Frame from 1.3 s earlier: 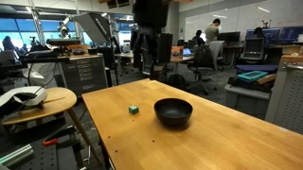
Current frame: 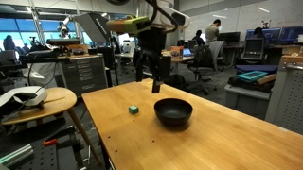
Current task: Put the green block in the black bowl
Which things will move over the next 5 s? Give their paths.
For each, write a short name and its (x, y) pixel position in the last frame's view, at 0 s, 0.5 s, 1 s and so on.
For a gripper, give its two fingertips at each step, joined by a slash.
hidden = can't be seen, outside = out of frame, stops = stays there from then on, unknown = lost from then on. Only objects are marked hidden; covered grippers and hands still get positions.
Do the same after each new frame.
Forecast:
green block: (134, 110) (134, 110) (134, 110) (134, 110) (134, 110) (134, 110) (133, 110) (135, 109) (140, 105) (148, 96) (162, 91)
gripper: (155, 93)/(139, 83) (160, 98)/(145, 89) (148, 102)/(136, 94) (140, 107)/(129, 99) (135, 111)/(125, 103) (133, 114)/(123, 106) (138, 112)/(130, 106) (139, 111)/(134, 108) (144, 107)/(139, 104) (152, 97)/(147, 94) (170, 93)/(163, 90)

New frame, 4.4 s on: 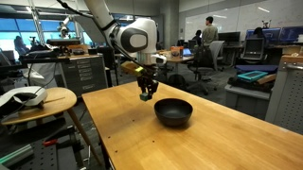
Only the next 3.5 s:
green block: (144, 97) (160, 91) (165, 97) (169, 104) (173, 111) (174, 114) (175, 116) (175, 118)
gripper: (150, 99)/(144, 96) (166, 93)/(160, 90) (179, 100)/(172, 97) (180, 112)/(173, 107) (179, 115)/(172, 109) (180, 114)/(168, 103) (180, 101)/(166, 92) (182, 99)/(167, 90)

